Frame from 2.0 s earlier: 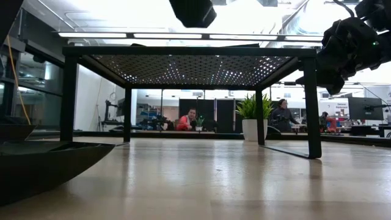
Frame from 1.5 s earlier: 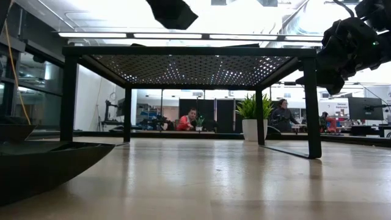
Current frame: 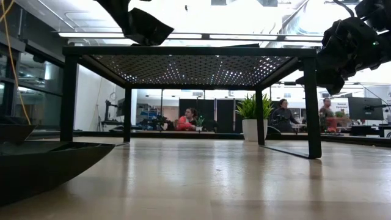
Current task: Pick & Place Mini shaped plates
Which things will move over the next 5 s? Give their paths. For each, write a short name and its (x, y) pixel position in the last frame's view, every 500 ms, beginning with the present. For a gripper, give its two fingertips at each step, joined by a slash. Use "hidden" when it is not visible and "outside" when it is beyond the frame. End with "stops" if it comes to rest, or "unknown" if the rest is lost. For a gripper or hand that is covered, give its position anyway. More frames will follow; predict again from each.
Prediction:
small black angular plate: (149, 28) (147, 27) (147, 31) (147, 36) (145, 40) hidden hidden hidden hidden hidden hidden
robot's left gripper: (128, 20)/(128, 20) (129, 17)/(129, 17) (128, 25)/(128, 25) (125, 34)/(125, 34) (125, 36)/(125, 36) (127, 36)/(122, 36) (132, 28)/(126, 28) (127, 8)/(121, 5) outside outside outside

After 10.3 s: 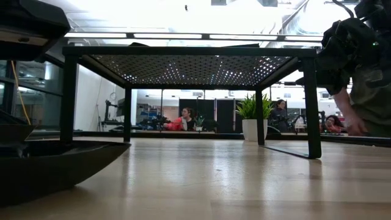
black boat-shaped plate: (50, 169) (50, 153) (56, 169) (56, 169) (56, 169) (56, 169) (61, 169) (64, 167) (64, 117) hidden hidden
robot's left gripper: outside outside outside outside (9, 57)/outside (36, 107)/outside outside outside outside outside outside

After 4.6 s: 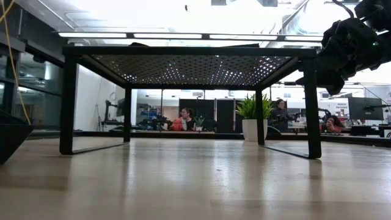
black boat-shaped plate: hidden hidden (216, 12) (209, 34) (203, 41) (206, 44) (204, 44) (200, 44) (198, 44) stops
robot's left gripper: outside outside outside (214, 26)/(214, 26) (205, 35)/(205, 35) (208, 40)/(208, 40) (204, 40)/(204, 40) (201, 41)/(201, 40) (198, 41)/(198, 41) (195, 42)/(195, 42) (195, 42)/(195, 42)

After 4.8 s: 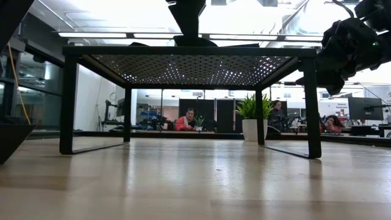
robot's left gripper: (195, 42)/(195, 42) (195, 42)/(195, 42) (195, 42)/(195, 42) (196, 42)/(195, 42) (196, 43)/(194, 44) (196, 43)/(195, 43) (196, 24)/(194, 22) outside outside outside outside

